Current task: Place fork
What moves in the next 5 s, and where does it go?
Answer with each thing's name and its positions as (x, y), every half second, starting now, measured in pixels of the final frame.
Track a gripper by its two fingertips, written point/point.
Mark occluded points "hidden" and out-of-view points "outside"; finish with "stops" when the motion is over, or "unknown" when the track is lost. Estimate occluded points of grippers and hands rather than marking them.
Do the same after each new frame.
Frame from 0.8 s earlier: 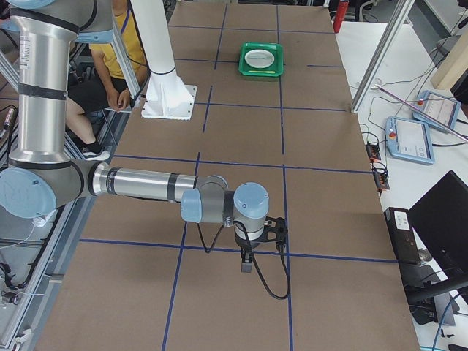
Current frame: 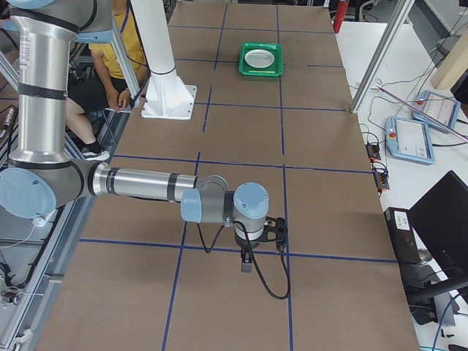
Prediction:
right gripper: outside (263, 7)/(263, 4) (263, 23)/(263, 21) (263, 42)/(263, 39) (262, 55)/(262, 53) (260, 57)/(260, 54) (259, 58)/(259, 56) (258, 59)/(258, 57) (258, 59)/(258, 57) (258, 59)/(258, 57) (260, 51)/(260, 49)

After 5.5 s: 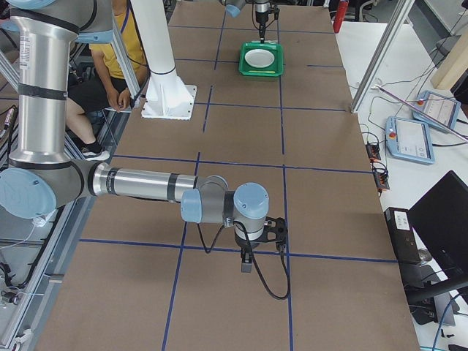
right gripper: (262, 43)/(262, 42) (264, 41)/(264, 39) (264, 43)/(264, 41) (263, 46)/(263, 44) (264, 43)/(264, 42) (264, 31)/(264, 29) (265, 18)/(265, 16) (266, 8)/(266, 6) outside outside outside

